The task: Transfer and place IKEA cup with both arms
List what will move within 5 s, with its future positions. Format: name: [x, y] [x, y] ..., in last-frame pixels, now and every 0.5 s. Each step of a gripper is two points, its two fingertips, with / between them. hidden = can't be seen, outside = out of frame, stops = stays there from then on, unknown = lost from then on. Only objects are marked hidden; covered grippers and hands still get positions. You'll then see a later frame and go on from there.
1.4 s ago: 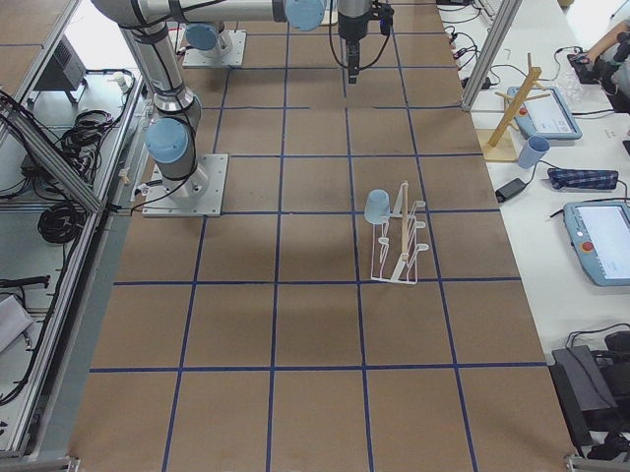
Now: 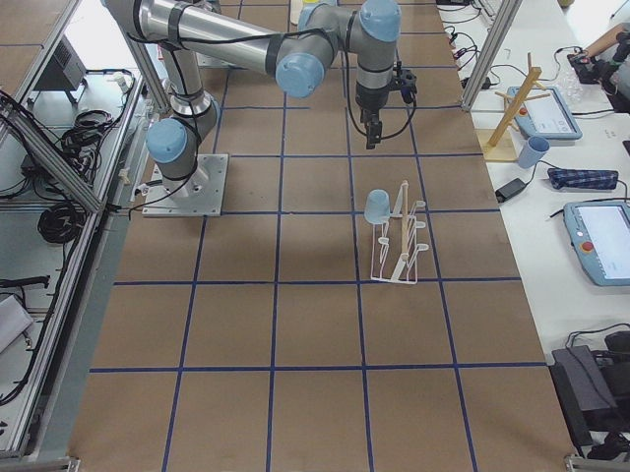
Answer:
light blue cup: [377, 206] [377, 206] [377, 206] [377, 206] [377, 206] [377, 206] [379, 191] [380, 174] [379, 118] [379, 69] hidden
robot's right gripper: [366, 125]/[371, 149] [378, 160]/[383, 185] [380, 176]/[386, 201] [377, 184]/[383, 208] [376, 187]/[381, 210] [377, 193]/[381, 210] [382, 188]/[386, 205] [382, 164]/[387, 182] [377, 108]/[382, 129] [375, 36]/[379, 62] outside/[381, 9]

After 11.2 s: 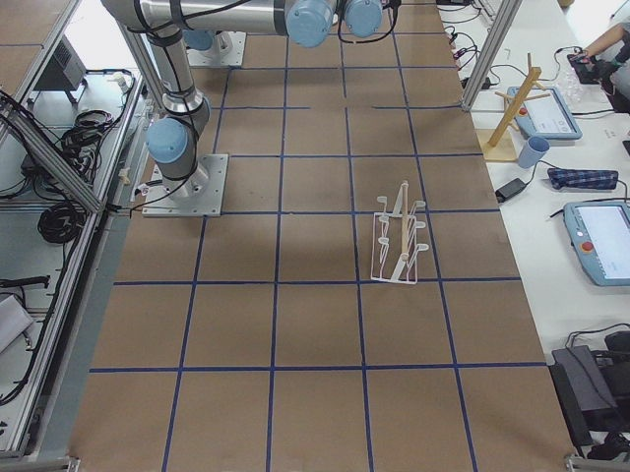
robot's left gripper: outside outside outside outside outside outside outside outside outside [326, 0]/[326, 1] outside/[323, 3]
robot's right gripper: outside outside outside/[362, 3] [351, 19]/[357, 53] [357, 55]/[358, 83] [355, 53]/[355, 75] [350, 61]/[349, 81] stops

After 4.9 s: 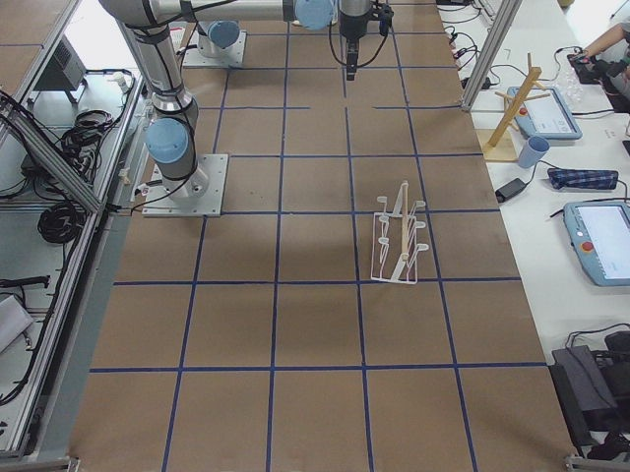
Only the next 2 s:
robot's left gripper: outside/[323, 3] outside outside outside outside

